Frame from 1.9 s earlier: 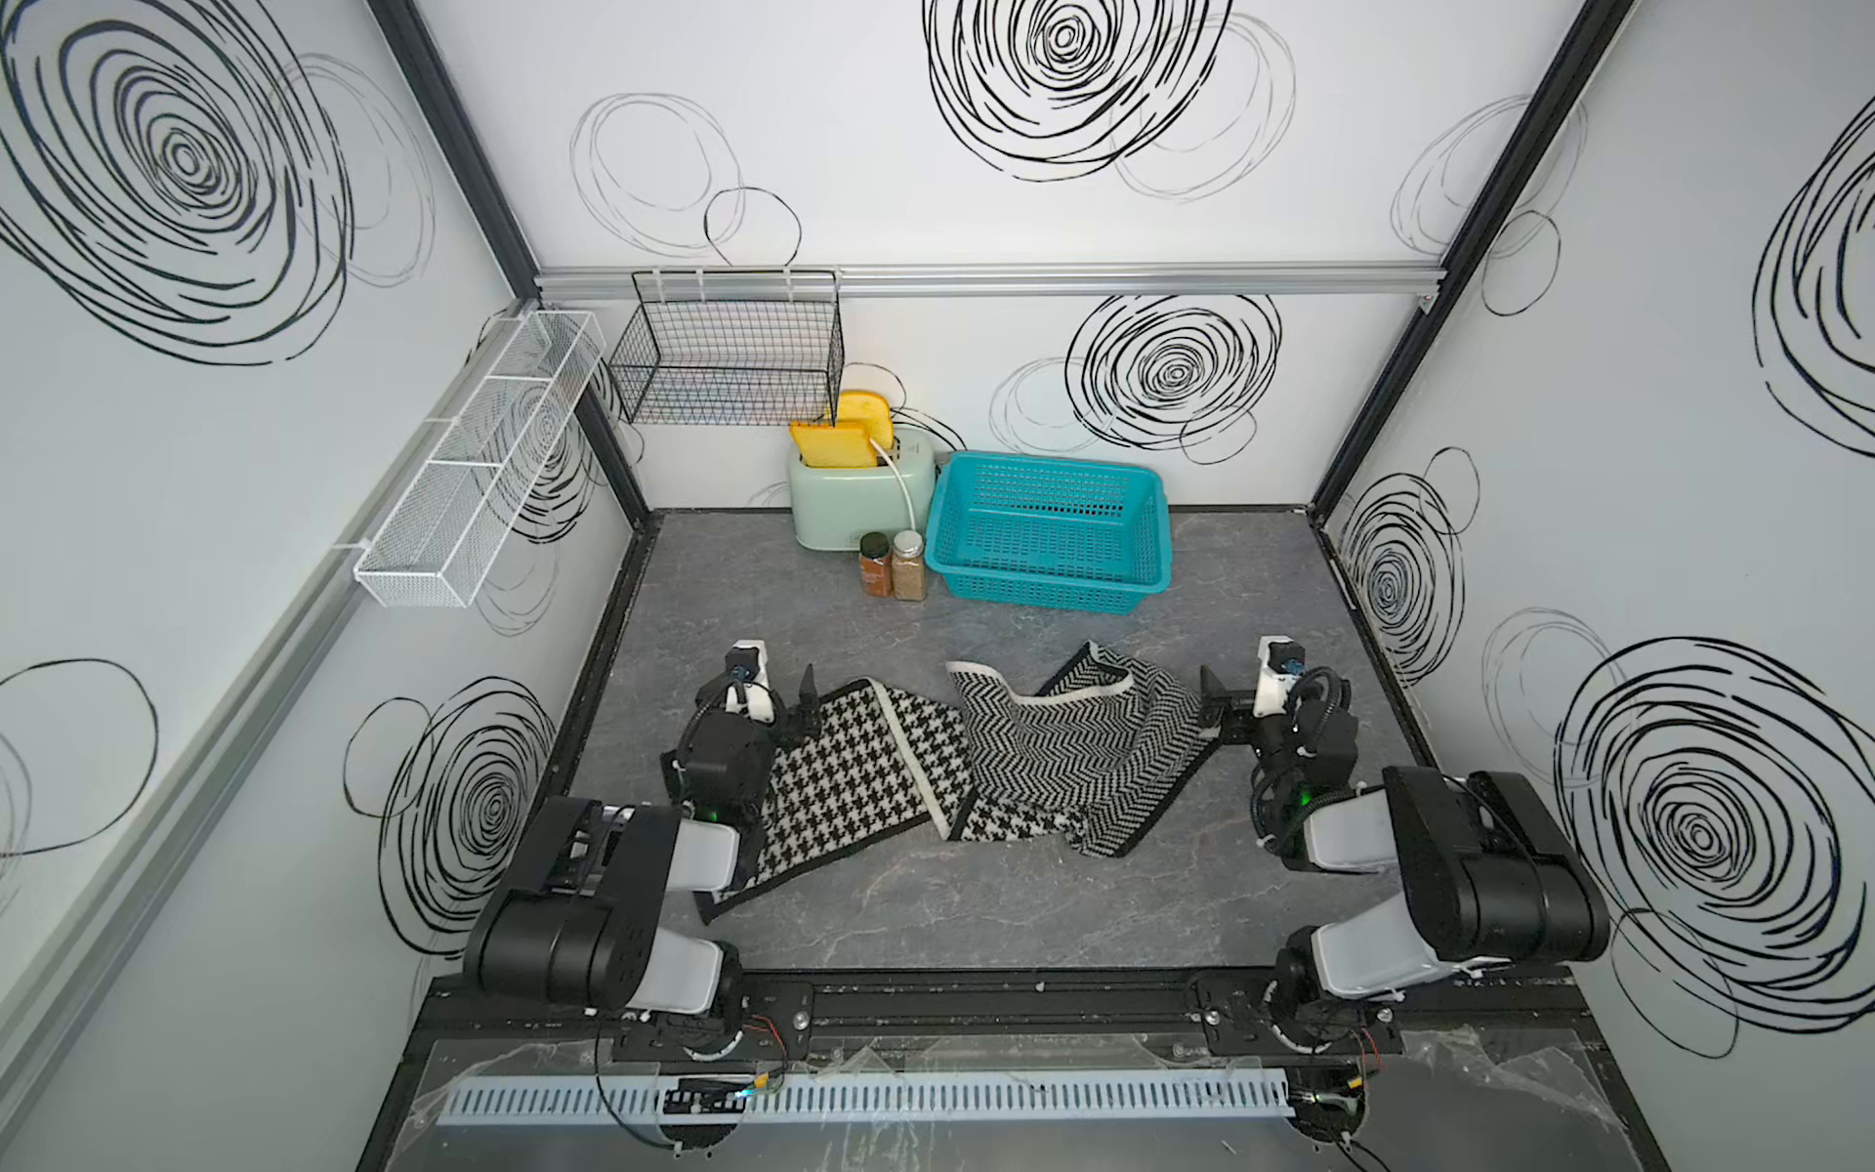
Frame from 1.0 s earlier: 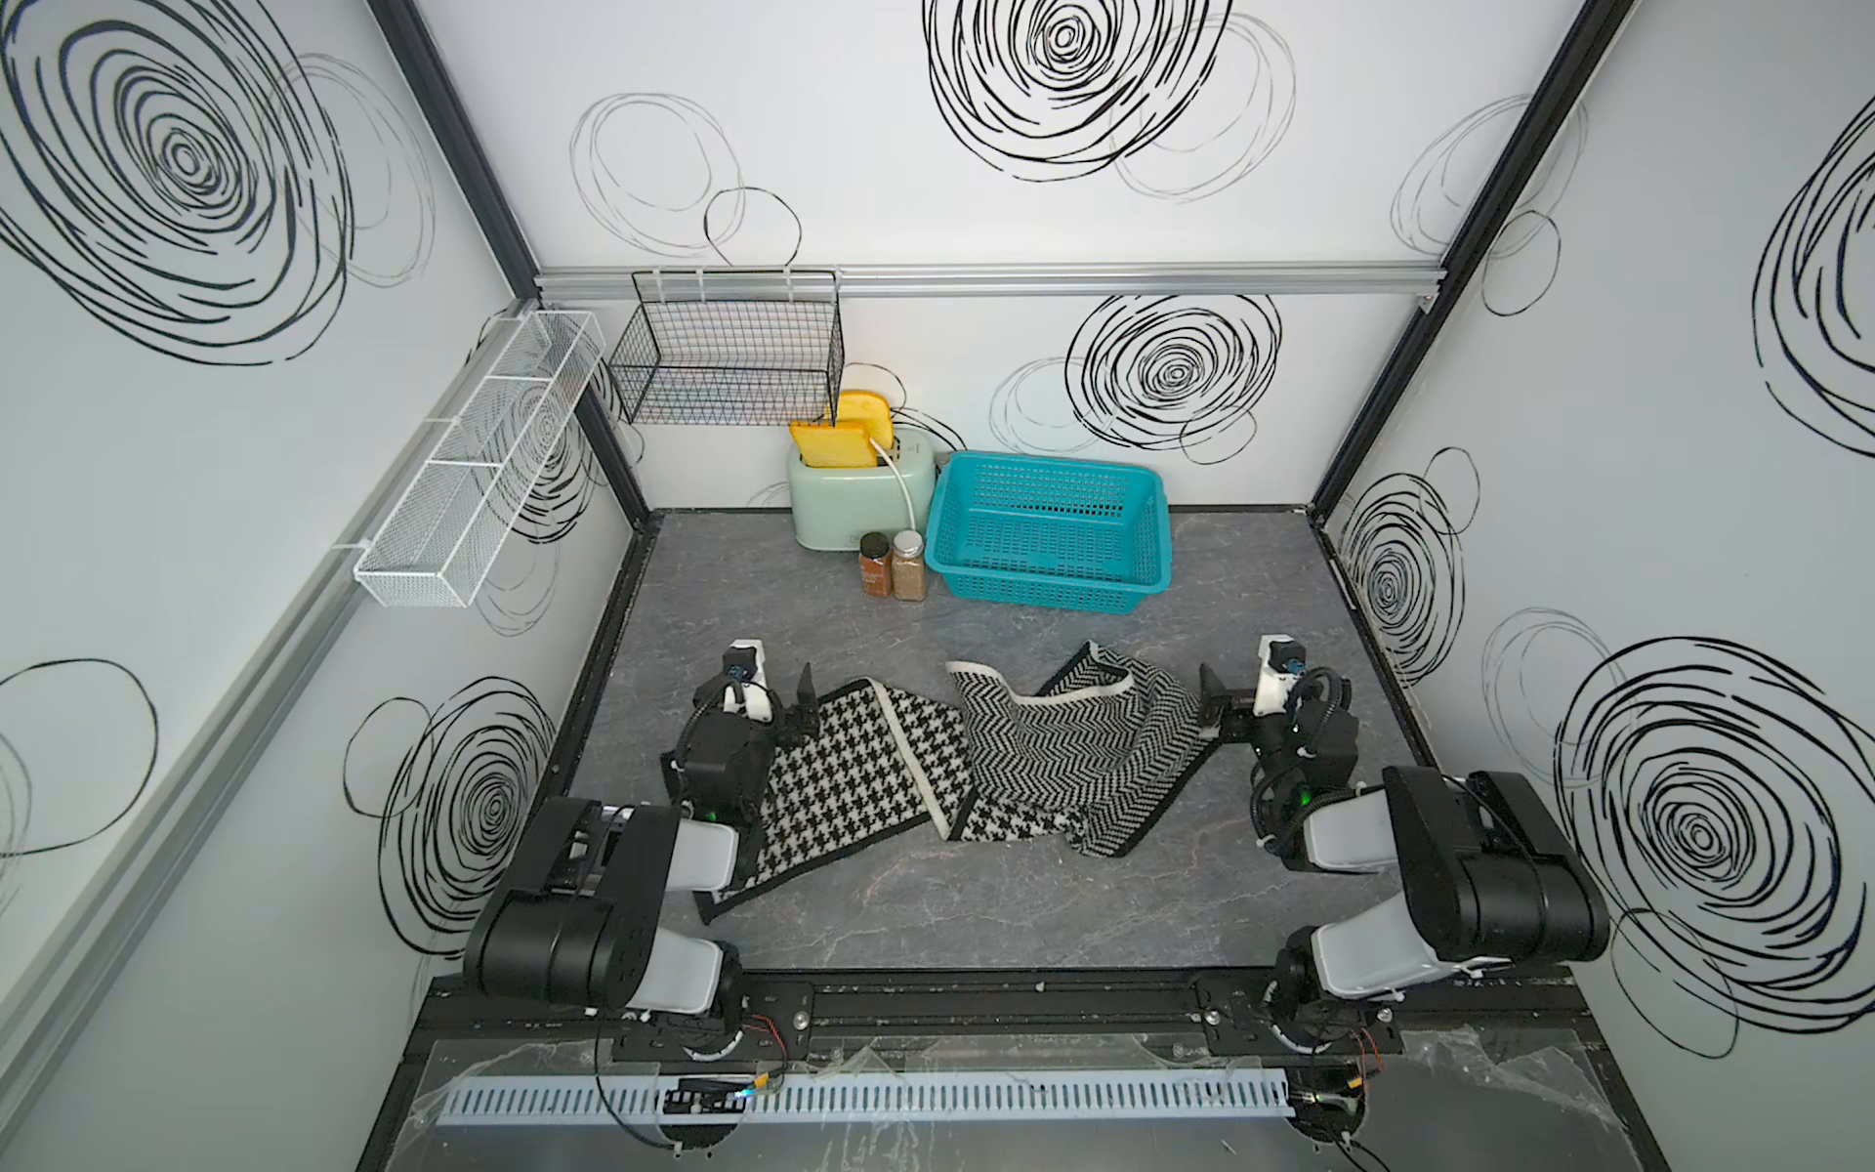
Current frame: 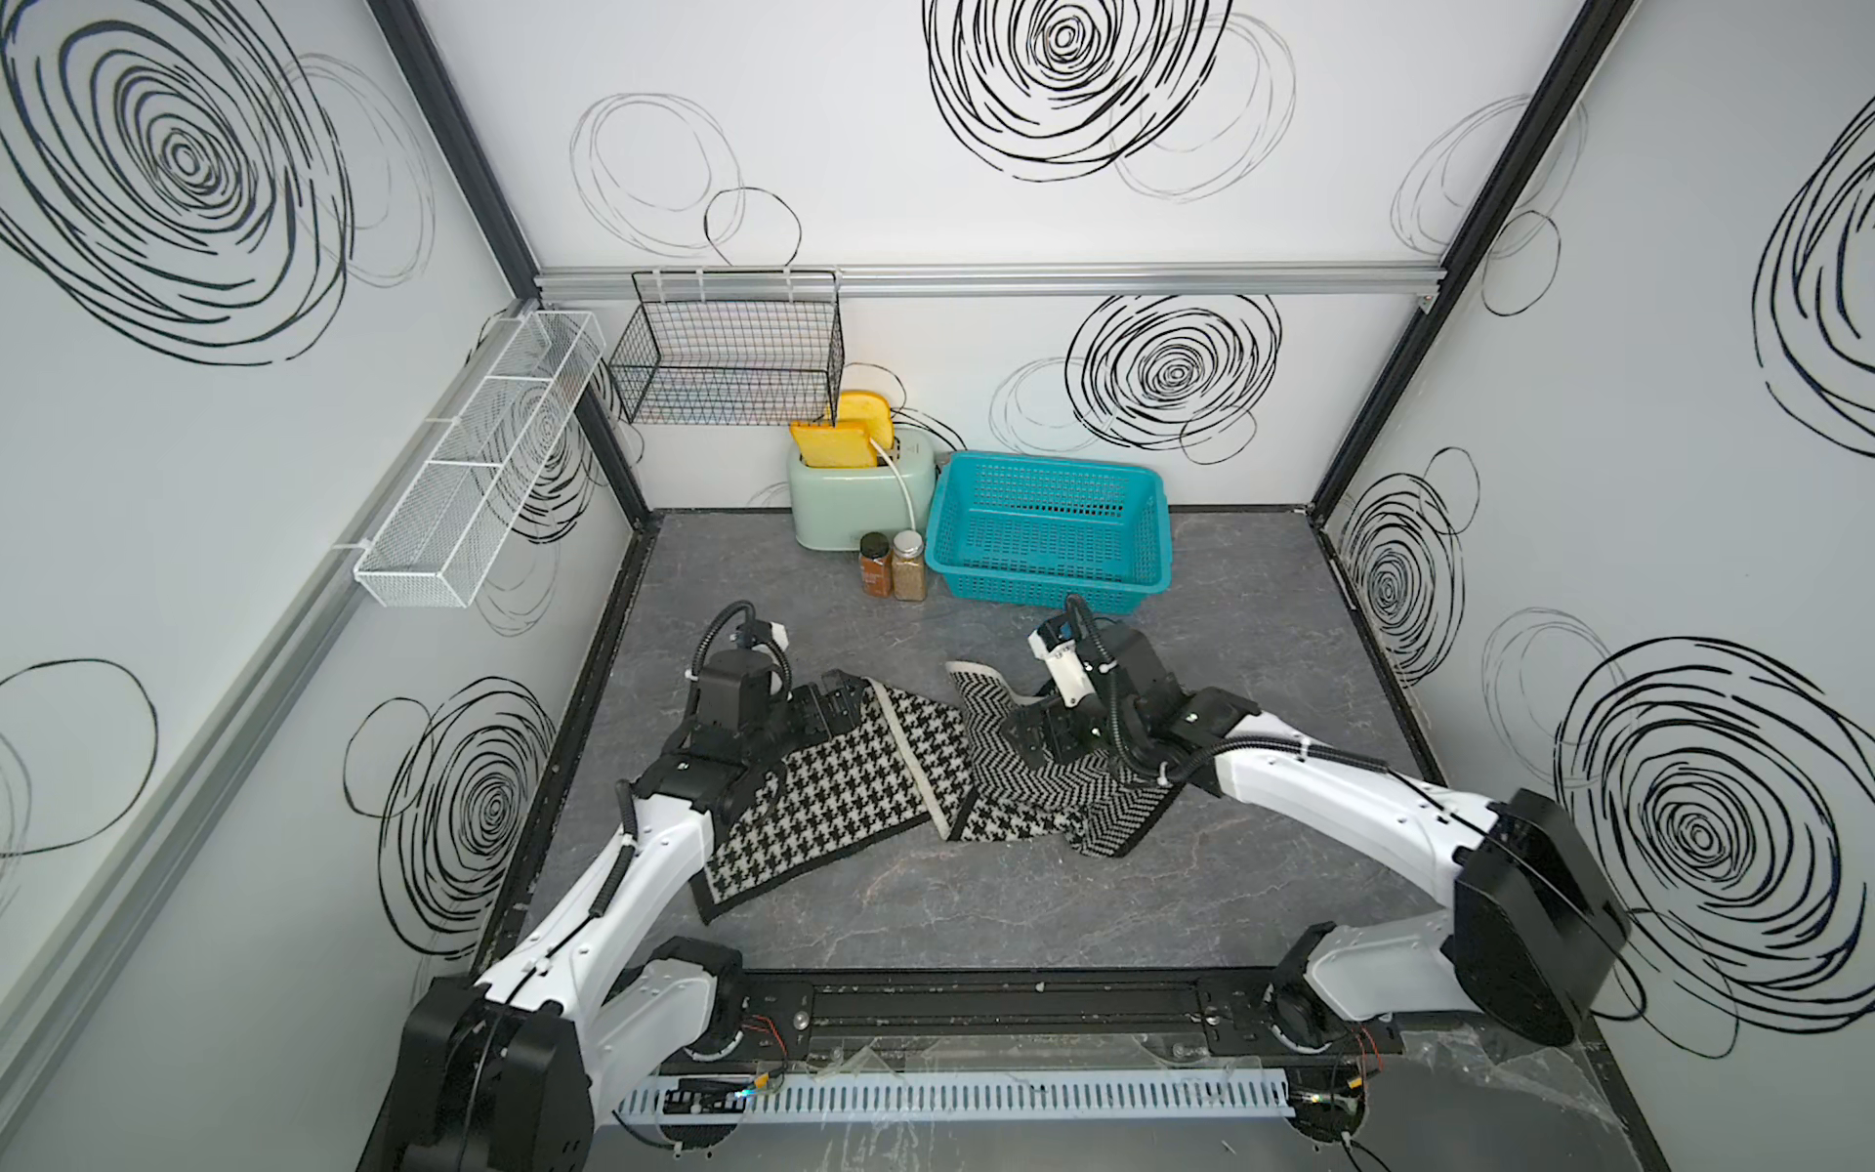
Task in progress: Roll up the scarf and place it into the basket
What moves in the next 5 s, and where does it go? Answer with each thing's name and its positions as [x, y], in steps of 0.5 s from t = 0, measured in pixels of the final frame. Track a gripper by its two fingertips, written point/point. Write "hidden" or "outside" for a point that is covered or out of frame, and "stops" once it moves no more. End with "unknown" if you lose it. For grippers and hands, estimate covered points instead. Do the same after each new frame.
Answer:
black and white patterned scarf: [955, 765] [955, 765] [952, 760] [973, 738] [1183, 621] [1205, 605] [1142, 635] [1053, 678] [990, 705] [965, 727] [973, 754]
left gripper: [858, 683]/[853, 715] [867, 727]/[859, 761] [872, 749]/[863, 782] [876, 750]/[867, 779] [854, 728]/[845, 755] [817, 716]/[808, 739] [793, 713]/[785, 737] [836, 696]/[829, 719] [913, 637]/[898, 662] [969, 610]/[945, 635] [921, 658]/[904, 682]
right gripper: [1005, 715]/[1017, 750] [988, 738]/[1002, 769] [1012, 719]/[1024, 744] [1096, 574]/[1102, 595] [1389, 389]/[1397, 412] [1445, 341]/[1453, 364] [1390, 376]/[1398, 399] [1272, 467]/[1281, 491] [1172, 575]/[1182, 597] [1088, 690]/[1100, 708] [1025, 806]/[1044, 823]

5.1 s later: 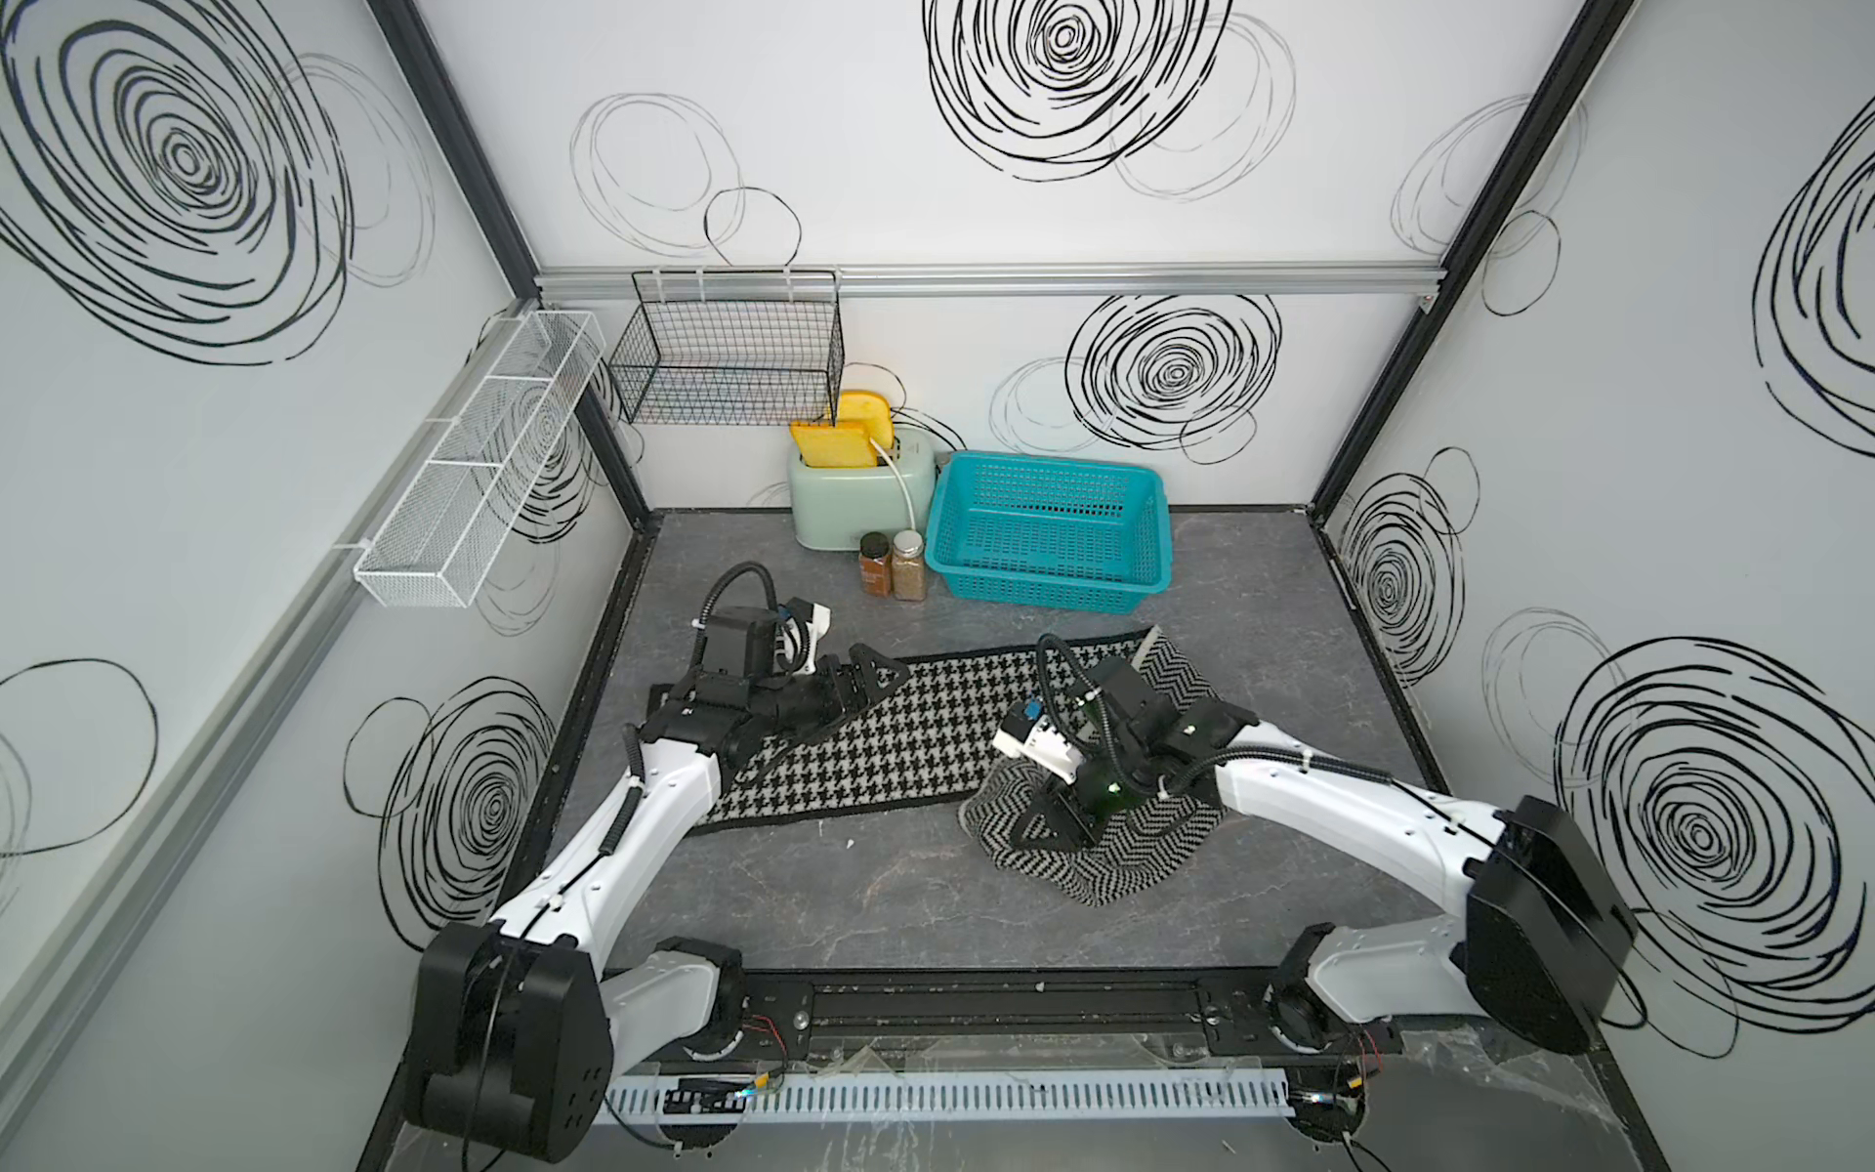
black and white patterned scarf: [976, 759] [976, 791] [976, 791] [976, 791] [976, 791] [976, 791] [976, 791] [976, 779] [964, 741] [929, 723] [921, 721]
left gripper: [908, 668]/[894, 691] [946, 730]/[932, 753] [944, 830]/[933, 856] [930, 884]/[918, 910] [948, 907]/[923, 934] [937, 932]/[923, 961] [933, 940]/[919, 963] [907, 882]/[898, 904] [867, 717]/[860, 740] [803, 628]/[800, 652] [769, 612]/[766, 635]
right gripper: [1014, 829]/[1034, 847] [1043, 759]/[1055, 788] [1110, 732]/[1122, 758] [1111, 729]/[1123, 755] [1116, 726]/[1128, 752] [1113, 715]/[1125, 741] [1115, 708]/[1126, 735] [1130, 679]/[1139, 705] [1145, 618]/[1154, 644] [1159, 616]/[1168, 640] [1124, 641]/[1133, 665]

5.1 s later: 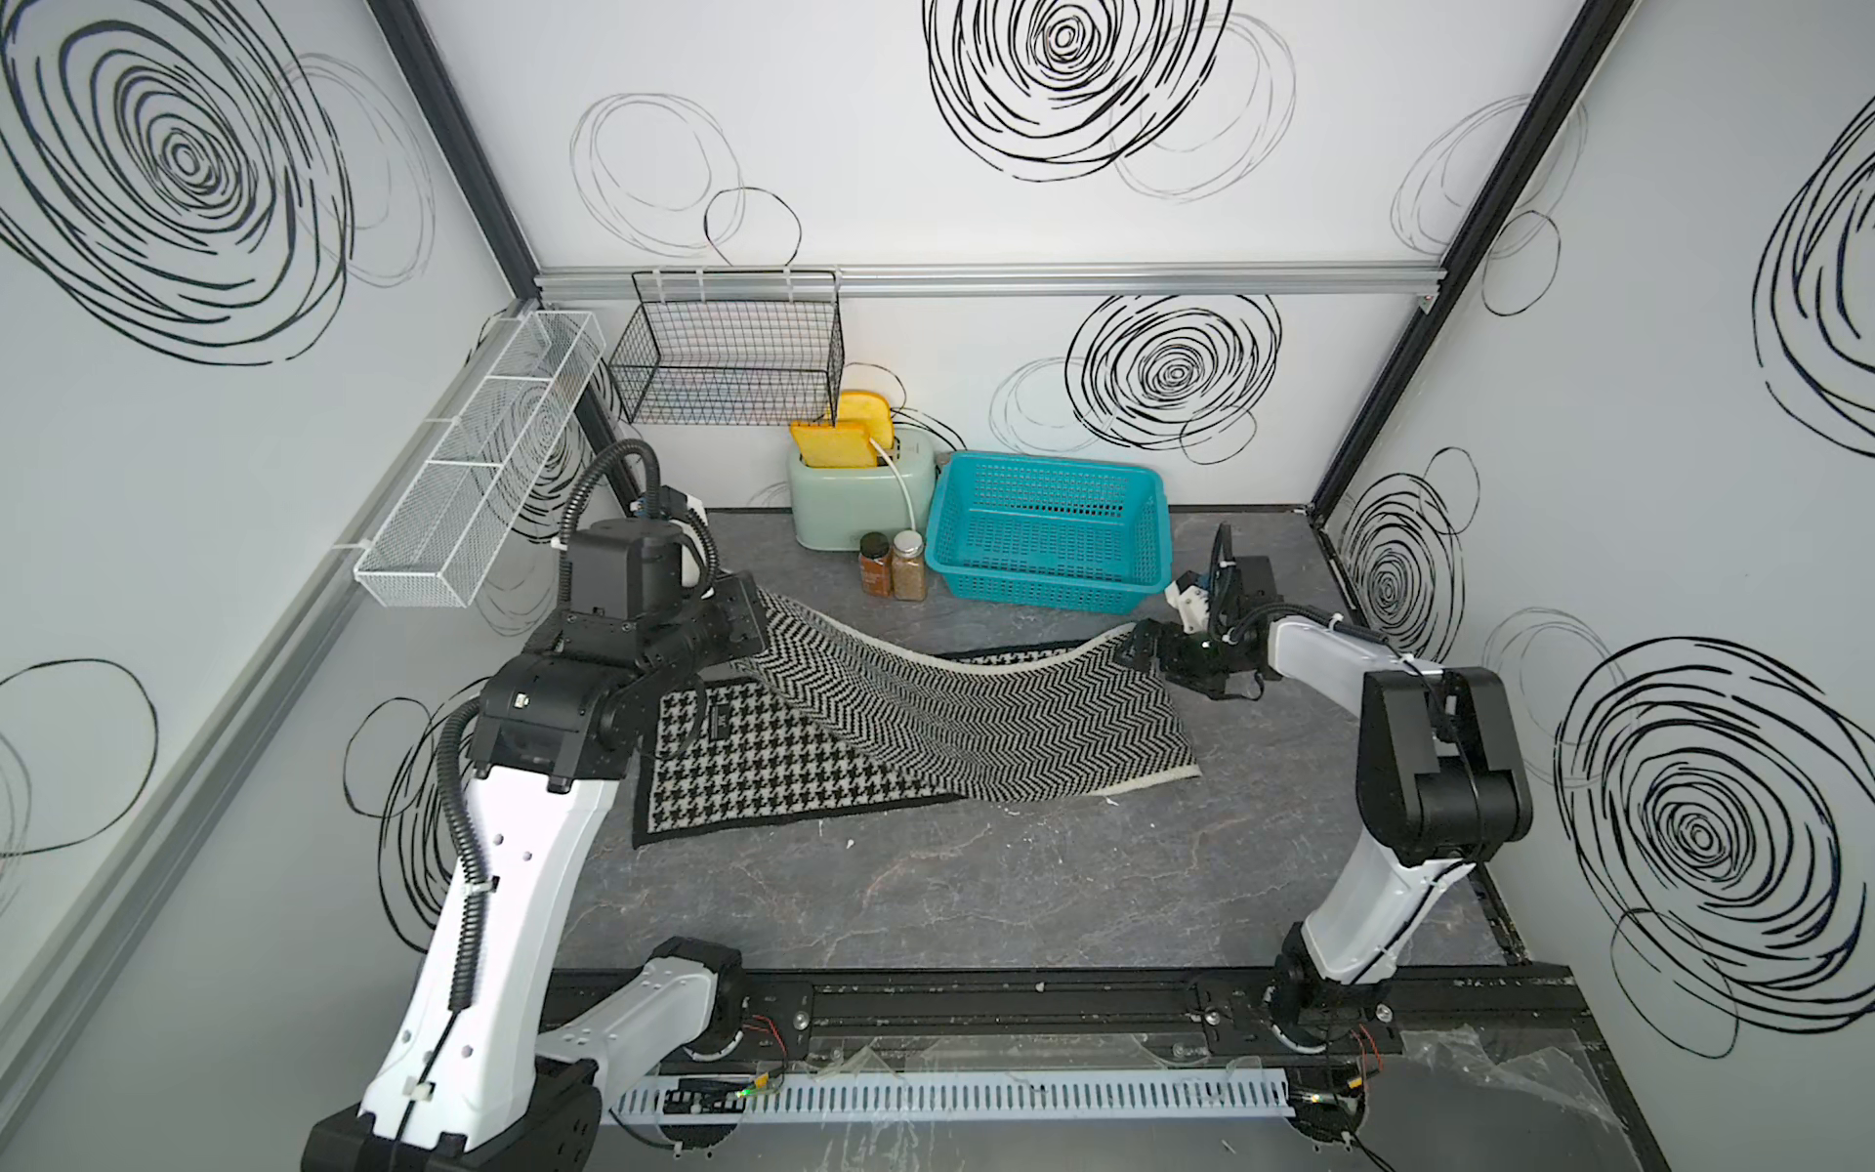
black and white patterned scarf: [920, 721] [897, 705] [902, 712] [970, 699] [1014, 685] [1031, 689] [1043, 691] [1049, 697] stops
left gripper: [765, 609]/[762, 633] [745, 586]/[742, 610] [750, 589]/[747, 612] [750, 630]/[747, 654] [755, 676]/[752, 700] [770, 700]/[768, 724] [768, 750]/[765, 774] [788, 721]/[785, 741] [796, 694]/[793, 715] [804, 670]/[801, 691] [806, 654]/[803, 679]
right gripper: [1119, 645]/[1128, 668] [1119, 658]/[1128, 683] [1131, 683]/[1143, 700] [1190, 639]/[1200, 656] [1216, 600]/[1222, 620] [1225, 604]/[1230, 624] [1239, 601]/[1245, 621] [1236, 607]/[1242, 627] [1255, 627]/[1262, 647] [1266, 661]/[1275, 679] [1264, 672]/[1273, 690]

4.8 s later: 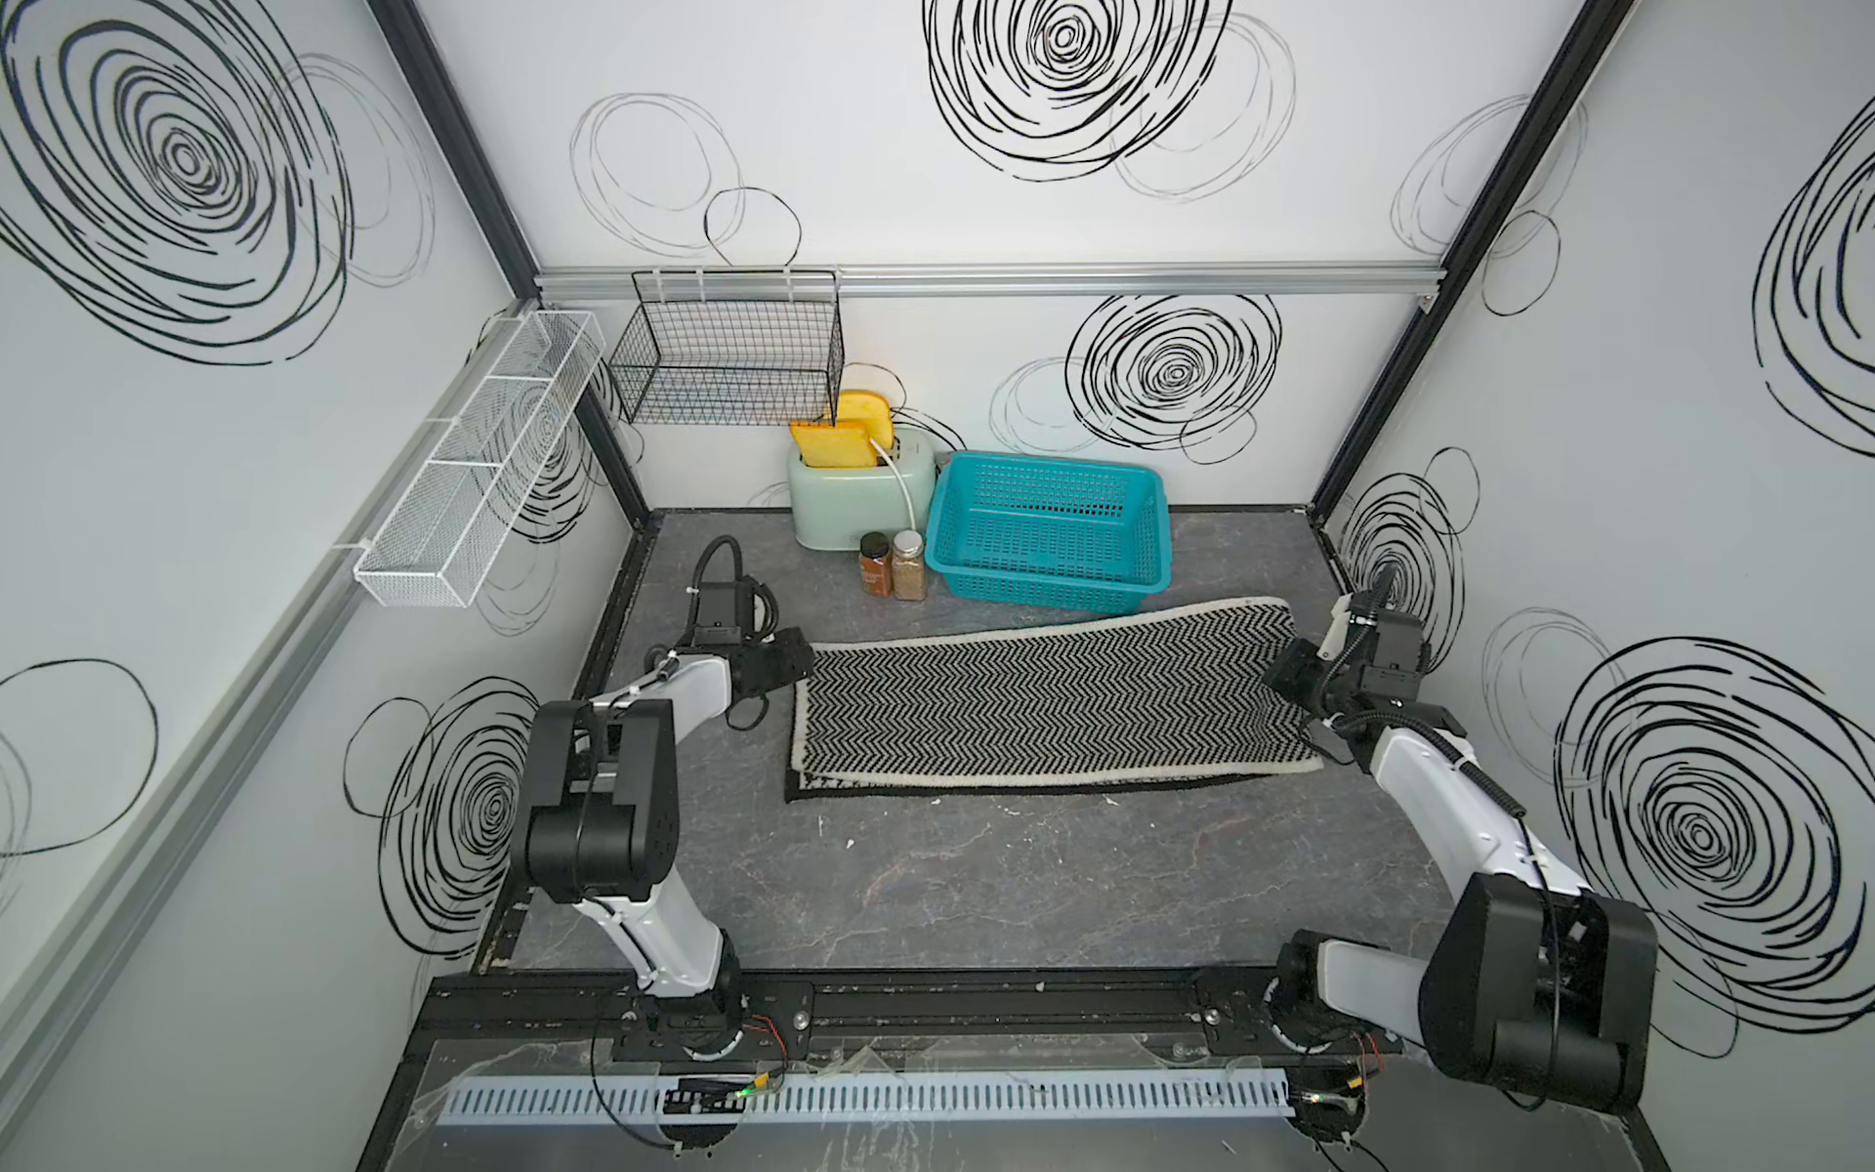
black and white patterned scarf: [1055, 703] [1050, 705] [1046, 703] [1046, 701] [1059, 685] [1071, 683] [1087, 684] [1102, 688] [1081, 698] [1042, 710] [1016, 719]
left gripper: [811, 650]/[809, 671] [804, 676]/[800, 705] [817, 736]/[811, 765] [815, 751]/[809, 775] [868, 692]/[859, 723] [960, 731]/[951, 758] [991, 736]/[978, 762] [951, 697]/[932, 720] [897, 728]/[883, 747] [889, 750]/[878, 765] [892, 752]/[881, 767]
right gripper: [1266, 668]/[1274, 686] [1259, 677]/[1268, 694] [1248, 676]/[1256, 694] [1240, 666]/[1249, 684] [1247, 619]/[1256, 637] [1256, 610]/[1264, 627] [1266, 605]/[1274, 623] [1280, 596]/[1287, 617] [1215, 604]/[1221, 625] [1098, 632]/[1103, 653] [997, 657]/[1006, 677]

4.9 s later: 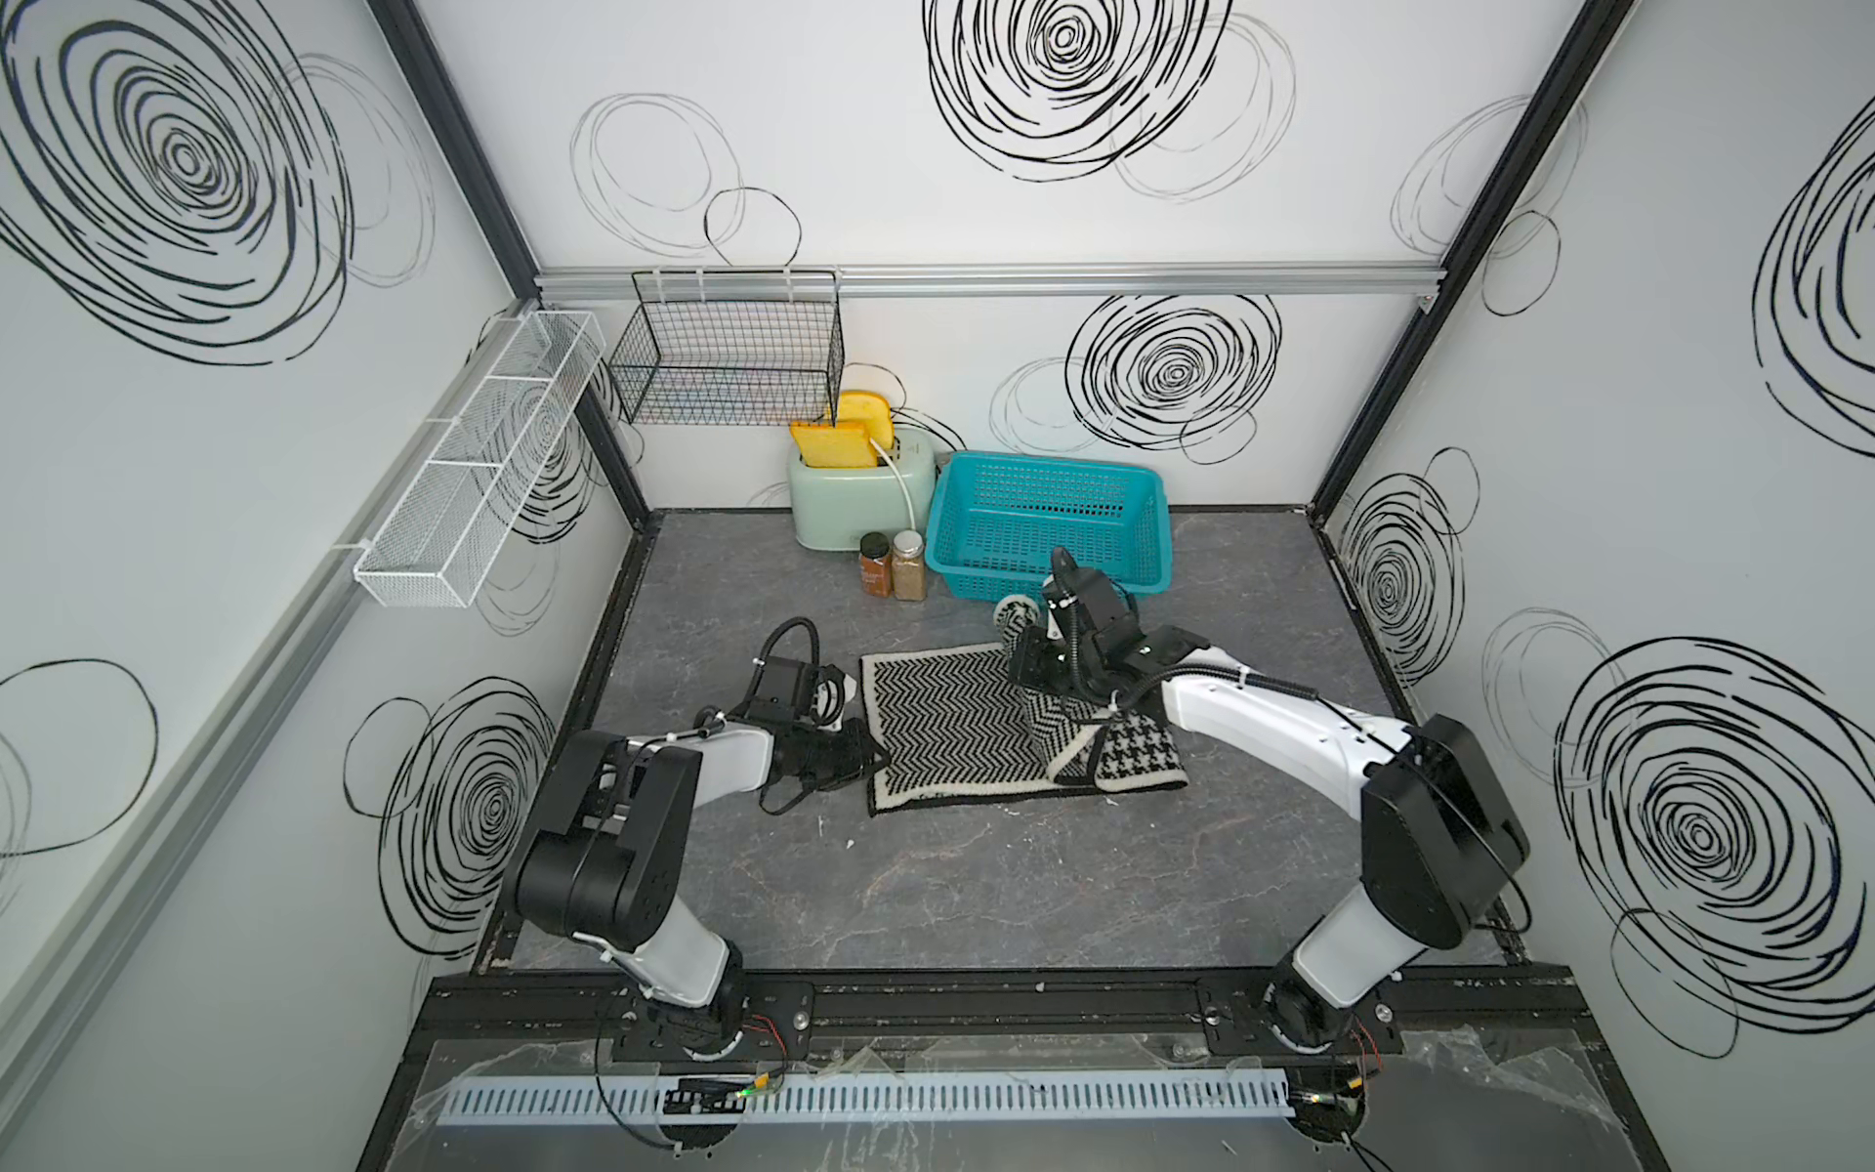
left gripper: [891, 753]/[879, 768] [896, 750]/[885, 765] [896, 750]/[885, 765] [896, 750]/[885, 765] [895, 750]/[883, 765] [882, 744]/[874, 762] [862, 712]/[859, 737] [915, 748]/[906, 773] [924, 744]/[914, 769] [916, 697]/[908, 724] [941, 683]/[931, 711]
right gripper: [1011, 659]/[1019, 680] [961, 650]/[970, 671] [941, 664]/[950, 683] [925, 684]/[934, 701] [910, 683]/[919, 701] [902, 677]/[912, 699] [943, 641]/[954, 666] [1041, 688]/[1055, 715] [1094, 710]/[1109, 738] [1087, 679]/[1102, 703] [1087, 663]/[1102, 688]

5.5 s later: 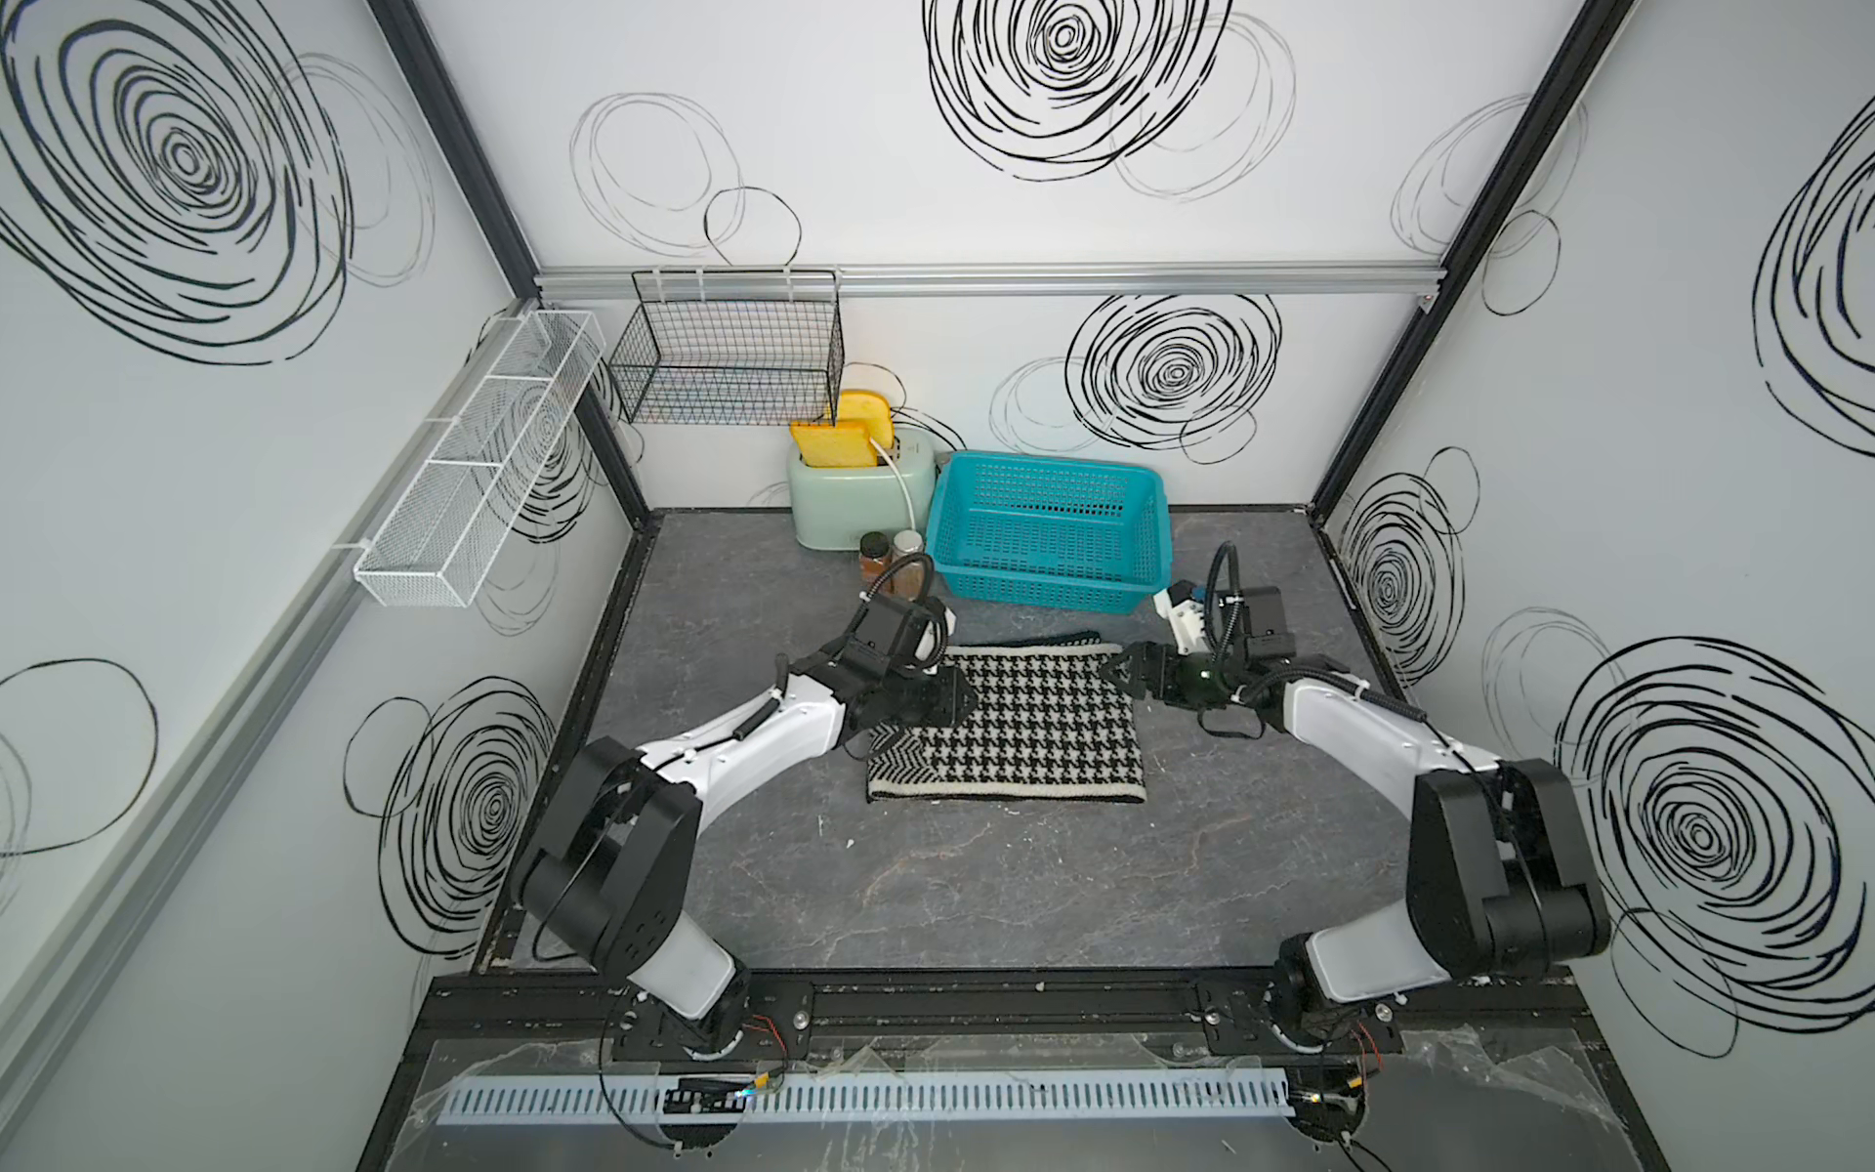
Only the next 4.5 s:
black and white patterned scarf: [1005, 724] [1004, 724] [1002, 724] [1012, 726] [1012, 736] [993, 743] [975, 745] [959, 747] stops
left gripper: [976, 689]/[964, 718] [1015, 689]/[1002, 719] [1050, 673]/[1036, 702] [1064, 728]/[1049, 754] [1065, 752]/[1051, 778] [1041, 761]/[1027, 787] [1016, 729]/[1000, 754] [992, 690]/[975, 714] [996, 704]/[978, 728] [1006, 730]/[988, 756]
right gripper: [1107, 665]/[1122, 691] [1115, 710]/[1131, 735] [1116, 748]/[1133, 772] [1138, 747]/[1150, 765] [1108, 741]/[1120, 758] [1071, 756]/[1083, 776] [1044, 765]/[1056, 784] [1019, 772]/[1031, 790] stops

